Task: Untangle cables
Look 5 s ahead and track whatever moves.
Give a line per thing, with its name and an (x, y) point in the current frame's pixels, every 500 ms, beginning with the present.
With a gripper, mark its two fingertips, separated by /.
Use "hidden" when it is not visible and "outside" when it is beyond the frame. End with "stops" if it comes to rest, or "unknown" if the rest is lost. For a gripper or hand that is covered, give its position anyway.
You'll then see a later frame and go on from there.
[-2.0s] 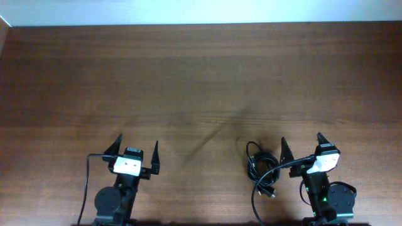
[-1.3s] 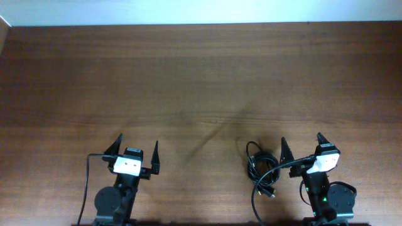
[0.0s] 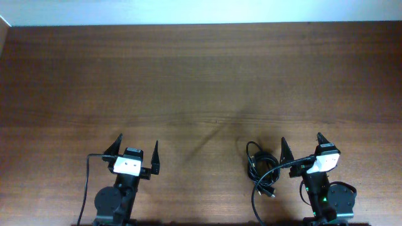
black cable bundle: (263, 169) (263, 169) (263, 169) (263, 169) (263, 169) (263, 169) (263, 169) (263, 169) (254, 155) (243, 139) (231, 122)
robot's left gripper: (122, 135)/(156, 141) (123, 136)/(156, 143) (121, 141)/(155, 149) (143, 145)/(171, 157) (156, 150)/(181, 167) (155, 152)/(180, 169) (155, 151)/(180, 168) (155, 151)/(180, 168) (155, 151)/(180, 168) (156, 148)/(182, 162) (190, 125)/(215, 139)
robot's right gripper: (283, 138)/(316, 134) (283, 138)/(316, 134) (283, 138)/(316, 134) (283, 138)/(316, 134) (283, 138)/(316, 134) (284, 149)/(315, 151) (264, 155)/(288, 161) (257, 165)/(280, 168) (269, 169)/(278, 171) (240, 123)/(240, 123) (237, 109)/(237, 108)

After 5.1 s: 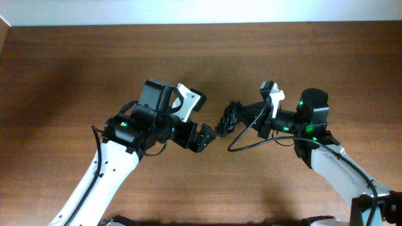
black cable bundle: (229, 119) (231, 113) (233, 107) (232, 115) (228, 134) (225, 120) (224, 107) (241, 132) (255, 148) (255, 119) (256, 120)
robot's left gripper: (191, 122)/(216, 136) (207, 120)/(227, 138) (225, 125)/(227, 127) (211, 133)/(211, 134) (217, 147)/(217, 148) (208, 141)/(208, 142) (209, 119)/(210, 120) (235, 151)/(235, 153) (242, 153)/(241, 154) (245, 133)/(245, 135) (244, 131)/(244, 132)
robot's right gripper: (236, 110)/(236, 110) (236, 108)/(236, 108) (236, 104)/(236, 104) (254, 113)/(253, 102) (247, 124)/(244, 109) (253, 83)/(251, 72) (258, 80)/(280, 81) (272, 139)/(299, 115) (274, 145)/(300, 123) (276, 128)/(294, 112) (268, 137)/(283, 117)

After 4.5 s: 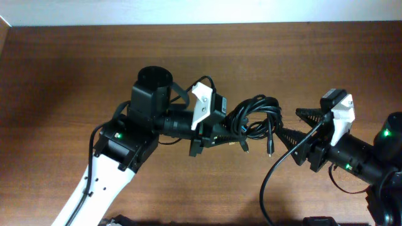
black cable bundle: (255, 119) (256, 120) (258, 117) (259, 122) (259, 135) (259, 148) (261, 149) (263, 141) (264, 134) (266, 118) (276, 112)
robot's left gripper: (245, 133)/(245, 135) (244, 131)/(244, 132) (249, 134)/(249, 136) (252, 131)/(252, 133) (249, 130)/(249, 132) (240, 158)/(239, 160) (246, 138)/(241, 181) (228, 110)/(243, 148) (249, 132)/(250, 133) (242, 116)/(243, 118) (261, 118)/(262, 120)
robot's right gripper: (276, 128)/(294, 112) (268, 137)/(283, 117) (272, 125)/(272, 124) (300, 101)/(300, 101) (295, 114)/(317, 110) (267, 156)/(289, 119) (279, 136)/(279, 136) (287, 128)/(287, 128) (282, 131)/(283, 130) (281, 118)/(296, 120) (284, 112)/(285, 116)

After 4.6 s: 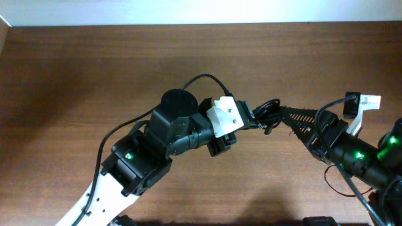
black cable bundle: (266, 115) (278, 111) (278, 110) (274, 110) (265, 113) (266, 124) (271, 126) (268, 119) (253, 111) (249, 109) (259, 113)
robot's left gripper: (249, 116)/(249, 118) (262, 117)/(263, 118) (277, 124)/(277, 126) (254, 103)/(255, 104) (227, 90)/(228, 91) (249, 115)/(250, 116) (258, 115)/(259, 116) (256, 111)/(257, 112) (235, 91)/(236, 92) (233, 95)/(233, 97) (249, 100)/(249, 101)
robot's right gripper: (284, 112)/(291, 122) (284, 114)/(284, 114) (287, 112)/(288, 113) (291, 111)/(291, 111) (278, 129)/(293, 118) (288, 112)/(294, 118) (289, 115)/(293, 121) (290, 121)/(290, 121) (276, 134)/(276, 134) (271, 129)/(277, 119) (269, 118)/(276, 115)

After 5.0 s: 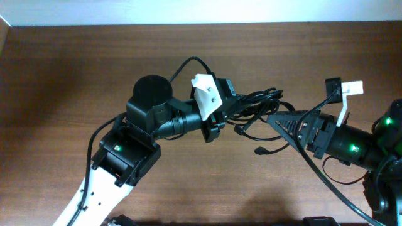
black cable bundle: (259, 113) (262, 116) (257, 106) (254, 107) (254, 113) (262, 111) (256, 119) (254, 100) (254, 117) (260, 130) (262, 141)
robot's left gripper: (249, 100)/(249, 101) (254, 115)/(254, 116) (254, 105)/(254, 106) (243, 95)/(244, 96) (247, 106)/(247, 107) (256, 113)/(257, 114) (252, 104)/(252, 105) (240, 85)/(241, 86) (246, 98)/(247, 99) (258, 123)/(258, 124) (247, 105)/(258, 147)
robot's right gripper: (269, 118)/(276, 115) (277, 109)/(279, 109) (274, 126)/(274, 126) (265, 137)/(267, 128) (265, 105)/(271, 105) (265, 106)/(271, 106) (270, 126)/(270, 126) (262, 128)/(277, 127) (280, 118)/(303, 110) (272, 128)/(273, 127) (273, 126)/(273, 126)

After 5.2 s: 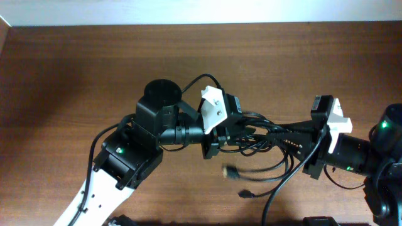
black cable bundle: (261, 144) (258, 136) (259, 144) (274, 136) (275, 124) (268, 124) (261, 125) (239, 122) (243, 128) (255, 135) (262, 141)
robot's left gripper: (251, 120)/(254, 130) (249, 117)/(250, 118) (253, 127)/(254, 129) (263, 132)/(263, 133) (260, 129)/(260, 130) (255, 119)/(256, 121) (247, 120)/(247, 121) (229, 119)/(229, 120) (235, 126)/(235, 127) (245, 130)/(245, 132) (253, 142)/(253, 143)
robot's right gripper: (269, 131)/(270, 131) (274, 123)/(287, 106) (275, 120)/(288, 104) (283, 93)/(299, 82) (290, 88)/(290, 87) (287, 99)/(287, 99) (289, 101)/(318, 85) (269, 115)/(289, 87) (262, 125)/(274, 96) (268, 107)/(268, 107) (291, 64)/(302, 55)

